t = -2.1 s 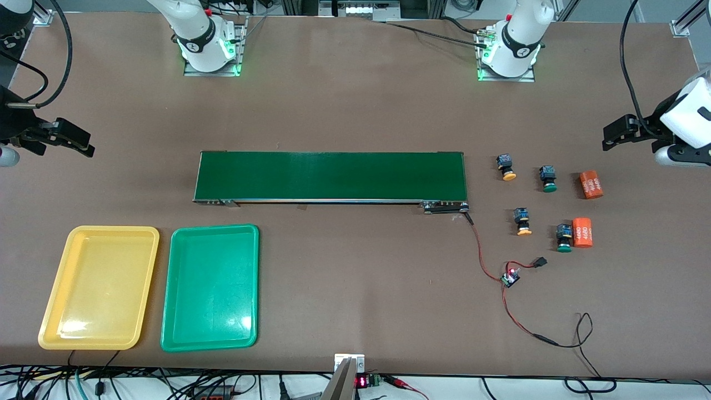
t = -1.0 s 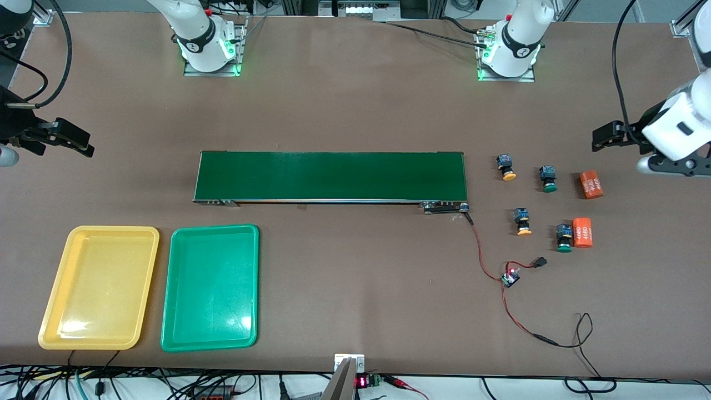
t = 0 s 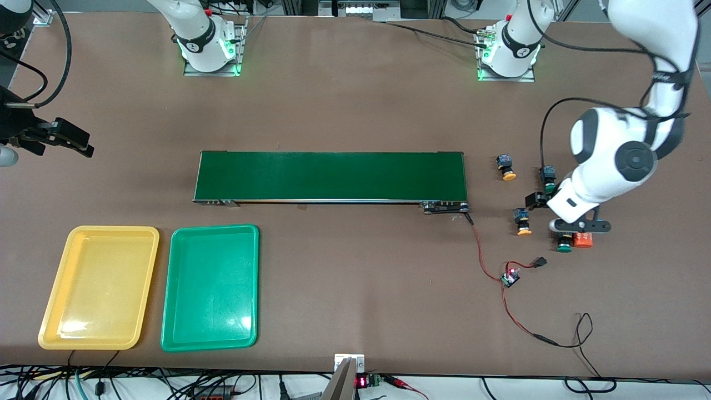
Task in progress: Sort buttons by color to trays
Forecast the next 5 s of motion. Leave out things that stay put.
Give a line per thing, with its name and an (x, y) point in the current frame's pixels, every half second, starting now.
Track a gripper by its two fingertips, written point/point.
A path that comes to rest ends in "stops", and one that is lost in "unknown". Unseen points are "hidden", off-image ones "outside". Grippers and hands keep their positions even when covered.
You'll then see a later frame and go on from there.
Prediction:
yellow push button: (522, 221) (522, 221) (523, 220) hidden hidden hidden hidden (419, 174) (414, 174) (408, 174) (400, 174)
robot's left gripper: (530, 208)/(563, 209) (509, 224)/(538, 225) (515, 224)/(525, 224) (515, 203)/(526, 204) (461, 174)/(472, 175) (428, 175)/(439, 176) (422, 176)/(442, 177) (440, 166)/(474, 166) (504, 176)/(540, 174) (513, 172)/(547, 169) (496, 159)/(525, 158)
robot's right gripper: (45, 152)/(90, 154) (47, 152)/(92, 154) (48, 153)/(93, 154) (51, 154)/(95, 156) (71, 158)/(112, 160) (73, 156)/(113, 158) (74, 155)/(114, 157) (88, 148)/(127, 150) (113, 135)/(149, 136) (141, 130)/(176, 131) (178, 132)/(213, 132)

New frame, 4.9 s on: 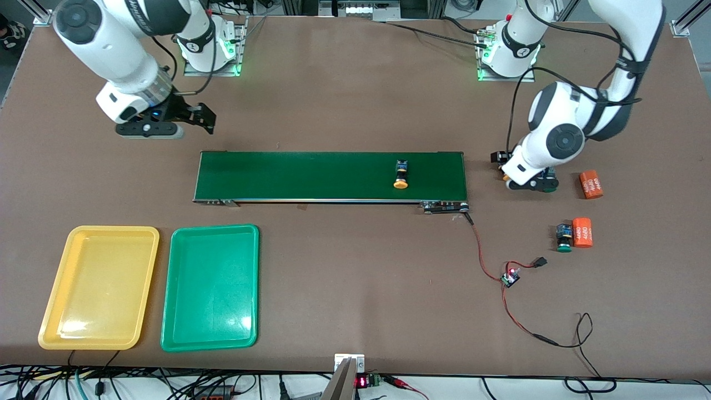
yellow push button: (401, 174) (393, 174) (387, 174) (380, 174) (373, 174) (367, 174) (360, 174) (353, 174) (345, 174) (338, 174) (331, 174)
yellow push button: (505, 168) hidden hidden (505, 166) hidden hidden hidden (428, 177) (423, 177) (416, 177) (410, 177)
robot's left gripper: (499, 160)/(529, 158) (489, 161)/(517, 159) (492, 164)/(508, 164) (501, 164)/(514, 163) (468, 158)/(482, 158) (429, 165)/(442, 166) (427, 169)/(440, 170) (423, 172)/(444, 173) (460, 183)/(493, 181) (547, 188)/(581, 182) (587, 192)/(619, 188)
robot's right gripper: (174, 131)/(208, 132) (201, 136)/(234, 138) (203, 138)/(236, 139) (204, 140)/(237, 141) (223, 141)/(255, 143) (237, 144)/(269, 145) (237, 145)/(269, 145) (237, 145)/(269, 146) (236, 146)/(268, 146) (236, 148)/(268, 148) (252, 155)/(283, 157)

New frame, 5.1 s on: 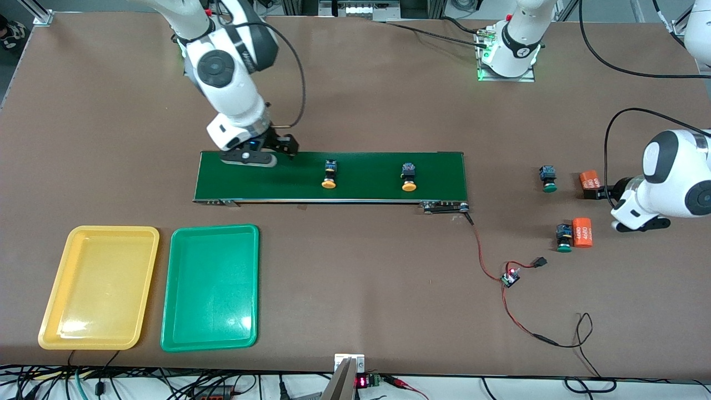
yellow push button: (330, 174) (323, 174) (317, 174) (311, 174) (305, 173) (269, 186) (205, 206) (140, 223) (102, 237) (96, 248) (99, 250)
yellow push button: (409, 177) (402, 177) (395, 177) (387, 177) (380, 177) (372, 177) (364, 177) (357, 177) (350, 177) (343, 177) (335, 177)
orange cylinder: (591, 184) (591, 184) (575, 180) (559, 175) (510, 160) hidden (439, 182) (433, 179) (429, 176) (422, 173) (415, 173)
robot's left gripper: (587, 191)/(619, 188) (577, 188)/(601, 185) (585, 186)/(599, 187) (579, 176)/(595, 180) (501, 159)/(515, 169) (452, 164)/(461, 178) (444, 171)/(450, 186) (445, 169)/(455, 196) (492, 181)/(514, 208) (567, 204)/(604, 226) (602, 215)/(638, 226)
robot's right gripper: (258, 155)/(289, 158) (280, 166)/(310, 169) (289, 170)/(319, 172) (294, 173)/(322, 175) (303, 179)/(313, 180) (268, 188)/(279, 189) (199, 212)/(211, 212) (129, 226)/(140, 225) (94, 245)/(105, 243) (91, 253)/(103, 251) (85, 253)/(113, 248)

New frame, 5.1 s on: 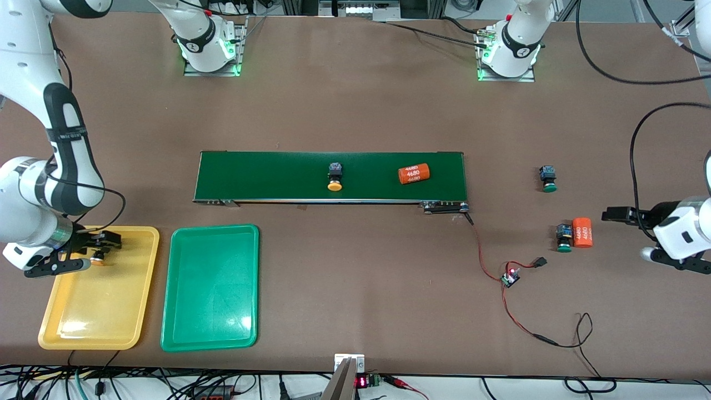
yellow push button: (334, 177) (328, 177) (321, 177) (314, 177) (306, 177) (299, 177) (293, 176) (287, 175) (271, 179) (226, 199) (169, 224)
orange cylinder: (414, 173) (407, 173) (400, 173) (393, 173) (386, 173) (379, 173) (372, 173) (365, 173) (357, 173) (350, 173) (344, 173)
orange cylinder: (582, 232) (582, 232) (582, 232) (582, 232) (583, 233) (585, 235) (559, 224) (514, 209) (451, 189) (435, 178) (428, 173)
robot's left gripper: (604, 217)/(638, 225) (599, 244)/(634, 251) (583, 231)/(612, 240) (576, 227)/(603, 236) (576, 226)/(596, 233) (578, 229)/(592, 233) (584, 227)/(599, 234) (512, 193)/(523, 205) (453, 176)/(458, 192) (439, 166)/(441, 182) (452, 161)/(459, 191)
robot's right gripper: (87, 250)/(118, 246) (118, 222)/(152, 221) (171, 189)/(202, 189) (213, 173)/(246, 174) (254, 168)/(286, 171) (269, 165)/(299, 168) (271, 169)/(301, 172) (271, 176)/(297, 177) (268, 184)/(280, 185) (216, 203)/(230, 204) (162, 227)/(176, 226)

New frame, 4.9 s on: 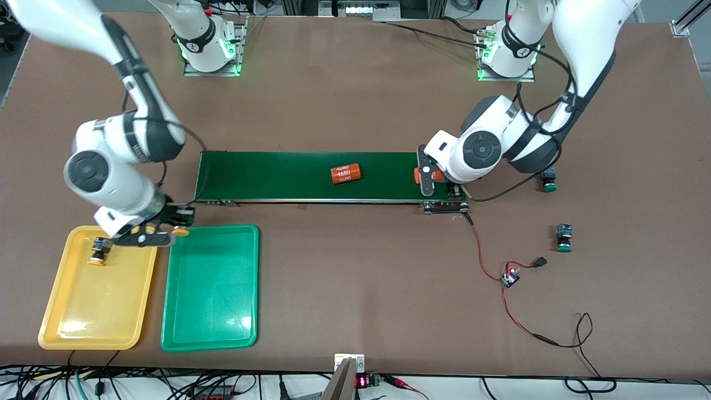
yellow push button: (181, 222) (141, 230) (126, 243) stops
orange cylinder: (345, 173) (339, 173) (331, 173) (324, 173) (317, 173) (310, 173) (303, 173) (295, 173) (288, 173) (281, 174) (272, 174)
orange cylinder: (430, 174) (422, 171) (416, 172) (409, 172) (401, 172) (394, 172) (387, 172) (380, 172) (373, 172) (365, 172) (357, 172)
green push button: (564, 238) (564, 238) (564, 238) (564, 238) (564, 238) (564, 238) (564, 237) (562, 234) hidden hidden (423, 173)
robot's left gripper: (444, 160)/(448, 189) (491, 176)/(511, 204) (550, 202)/(579, 219) (573, 219)/(607, 233) (563, 228)/(594, 238) (552, 227)/(578, 235) (557, 229)/(569, 233) (557, 222)/(567, 225) (483, 188)/(494, 191) (431, 167)/(442, 169) (425, 166)/(448, 169)
robot's right gripper: (174, 223)/(188, 223) (133, 233)/(147, 231) (116, 250)/(130, 247) (104, 255)/(132, 248) (116, 225)/(150, 221) (155, 171)/(190, 173) (182, 164)/(215, 166) (185, 163)/(219, 165) (191, 165)/(225, 167) (193, 167)/(227, 169) (199, 169)/(232, 170)

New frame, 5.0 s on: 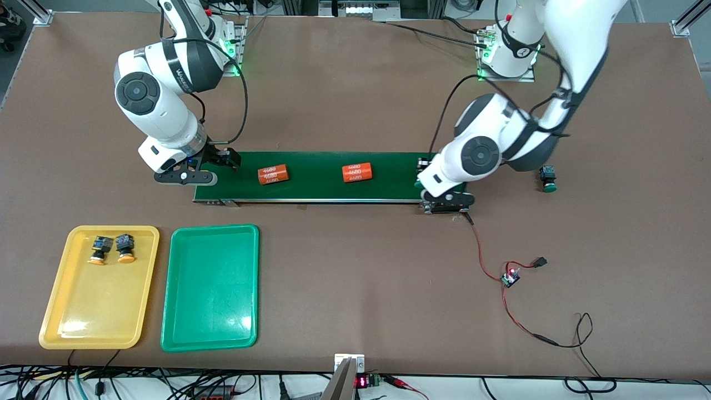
orange cylinder: (272, 174) (265, 174) (258, 174) (251, 174) (244, 175) (237, 175) (229, 176) (221, 176) (213, 176) (205, 179) (200, 182)
orange cylinder: (357, 172) (349, 172) (341, 172) (334, 172) (327, 172) (320, 172) (313, 172) (304, 172) (296, 172) (289, 172) (283, 172)
green push button: (423, 173) (415, 173) (407, 173) (399, 173) (392, 173) (385, 173) (377, 173) (370, 173) (362, 173) (353, 173) (348, 173)
green push button: (548, 179) (548, 179) (548, 179) (548, 179) (539, 177) (526, 174) (507, 172) (468, 176) (442, 178) (433, 180) (428, 180)
robot's left gripper: (425, 166)/(448, 169) (501, 178)/(536, 172) (536, 177)/(568, 172) (539, 182)/(567, 179) (538, 176)/(553, 175) (534, 166)/(547, 165) (491, 167)/(505, 169) (445, 175)/(458, 177) (434, 174)/(456, 177) (497, 184)/(535, 186) (589, 160)/(637, 162)
robot's right gripper: (199, 169)/(232, 170) (199, 169)/(232, 170) (200, 169)/(233, 170) (225, 169)/(257, 170) (251, 166)/(282, 167) stops

